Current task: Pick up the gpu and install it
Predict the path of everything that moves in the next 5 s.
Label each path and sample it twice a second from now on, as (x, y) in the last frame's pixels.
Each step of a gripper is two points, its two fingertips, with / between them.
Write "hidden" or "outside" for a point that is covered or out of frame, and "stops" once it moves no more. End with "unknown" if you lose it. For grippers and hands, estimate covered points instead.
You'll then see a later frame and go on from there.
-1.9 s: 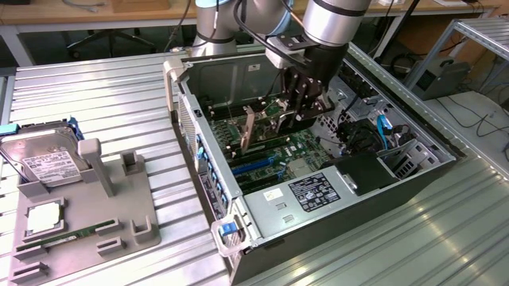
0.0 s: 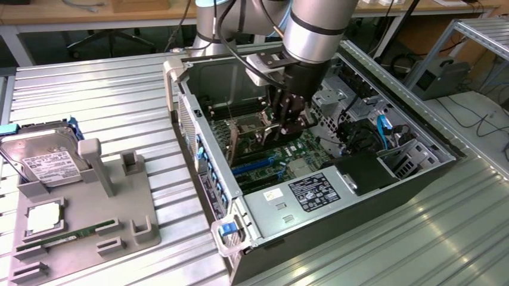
graphics card with metal bracket: (264, 138) (263, 140) (262, 141) (260, 143) (259, 145) (258, 146) stops
gripper: (275, 131)/(280, 137) (273, 132)/(277, 139) (272, 134)/(276, 140) (270, 137)/(274, 144) (269, 139)/(273, 145) (268, 141)/(272, 147) stops

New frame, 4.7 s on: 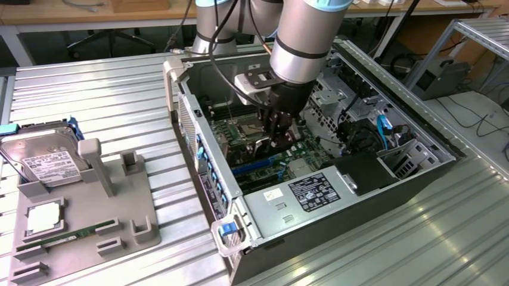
gripper: (266, 143)/(270, 149) (266, 143)/(270, 150) (265, 144)/(269, 151) (265, 145)/(269, 152) (264, 145)/(268, 152) (262, 146)/(266, 153) (261, 147)/(265, 154) stops

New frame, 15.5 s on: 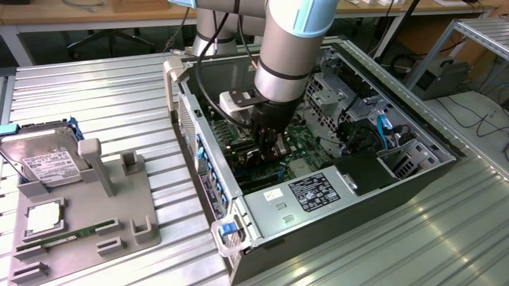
gripper: (255, 155)/(259, 162) (255, 155)/(259, 162) (255, 155)/(259, 162) (254, 153)/(260, 164) (253, 150)/(262, 166) (253, 146)/(263, 164) (255, 139)/(266, 158) (257, 130)/(268, 150) (259, 121)/(271, 141) (261, 115)/(273, 135) (261, 115)/(273, 134)

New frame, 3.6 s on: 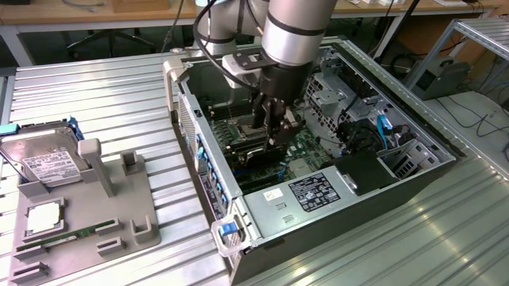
gripper: (257, 128)/(269, 148) (260, 119)/(272, 139) (261, 115)/(273, 134) (261, 115)/(273, 134) (261, 115)/(273, 134) (261, 115)/(273, 134) (261, 115)/(273, 134) (264, 121)/(269, 130) (266, 125)/(267, 126) stops

